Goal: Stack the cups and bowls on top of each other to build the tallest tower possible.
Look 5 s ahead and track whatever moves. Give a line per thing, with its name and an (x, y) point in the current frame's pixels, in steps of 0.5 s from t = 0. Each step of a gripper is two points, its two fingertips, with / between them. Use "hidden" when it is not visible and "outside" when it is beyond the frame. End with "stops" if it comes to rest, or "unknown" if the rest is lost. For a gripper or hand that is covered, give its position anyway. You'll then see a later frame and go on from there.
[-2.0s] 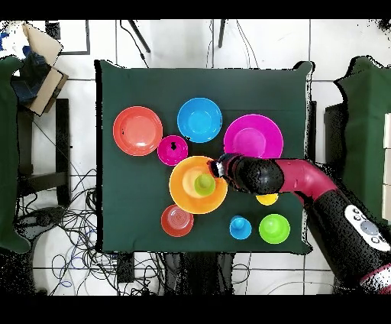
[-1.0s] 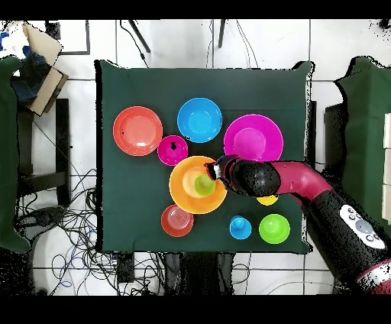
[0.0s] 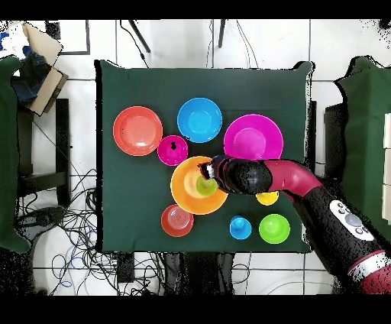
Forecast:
gripper: (201, 163)/(212, 159) (197, 160)/(207, 155) (206, 154)/(218, 150) (213, 153)/(225, 150) (216, 145)/(228, 142) (217, 137)/(229, 134) (216, 119)/(228, 116) (205, 99)/(216, 98) (211, 103)/(222, 103) (230, 102)/(240, 103) (227, 106)/(237, 106)

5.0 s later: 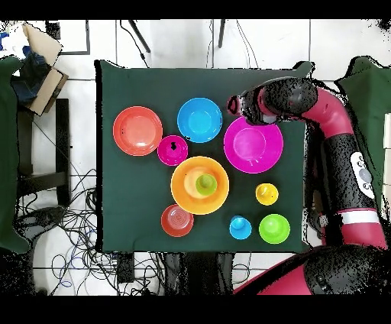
gripper: (226, 106)/(237, 106) (220, 109)/(230, 109) (217, 112)/(227, 112) (218, 127)/(228, 126) (221, 135)/(231, 133) (217, 135)/(227, 133) (212, 136)/(223, 133) (213, 134)/(223, 132) (214, 134)/(224, 132) (216, 134)/(226, 131) (230, 137)/(242, 133)

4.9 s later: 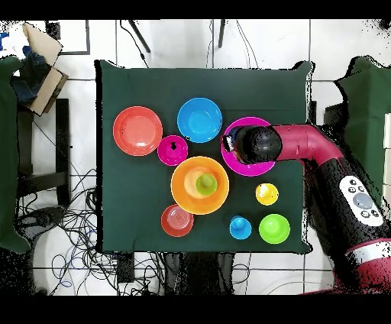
gripper: (229, 137)/(241, 132) (235, 136)/(247, 131) (240, 134)/(252, 131) (240, 139)/(252, 136) (227, 149)/(239, 146) (232, 154)/(244, 152) (231, 159)/(242, 158) (222, 157)/(233, 154) (228, 154)/(239, 152) (237, 151)/(249, 150) (230, 152)/(242, 150)

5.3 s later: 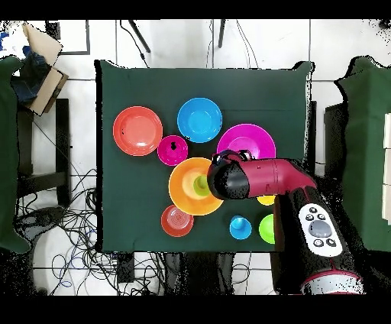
gripper: (227, 152)/(240, 150) (223, 152)/(235, 150) (217, 152)/(229, 150) (218, 152)/(230, 150) (220, 150)/(232, 148) (219, 149)/(230, 147) (221, 147)/(233, 145) (219, 149)/(231, 147) (212, 151)/(223, 149) (213, 152)/(224, 150) (216, 152)/(227, 150)

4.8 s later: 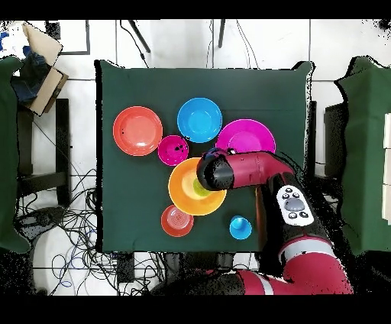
large magenta bowl: (246, 148) (245, 148) (248, 145) (249, 145) (249, 145) (254, 144) (254, 144) (255, 142) (255, 142) (256, 142) (259, 147)
gripper: (216, 152)/(227, 150) (215, 152)/(226, 150) (213, 155)/(225, 153) (211, 151)/(222, 149) (221, 151)/(233, 149) (226, 149)/(237, 148) (222, 147)/(233, 145) (226, 145)/(229, 145) (230, 143)/(230, 143) stops

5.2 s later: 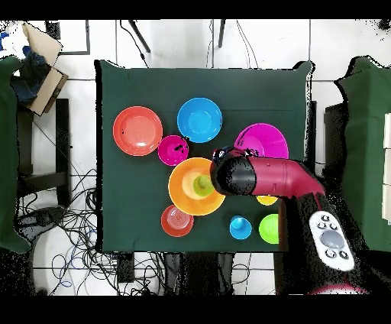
large magenta bowl: (261, 152) (270, 159) (260, 162) (236, 160) (227, 161) (222, 167) (218, 183) (216, 184) (213, 183) stops
gripper: (235, 150)/(235, 150) (242, 156)/(242, 156) (230, 157)/(230, 157) (204, 156)/(204, 156) (198, 155)/(198, 155) (193, 161)/(193, 161) (189, 177)/(189, 177) (188, 180)/(188, 180) (185, 180)/(185, 180) stops

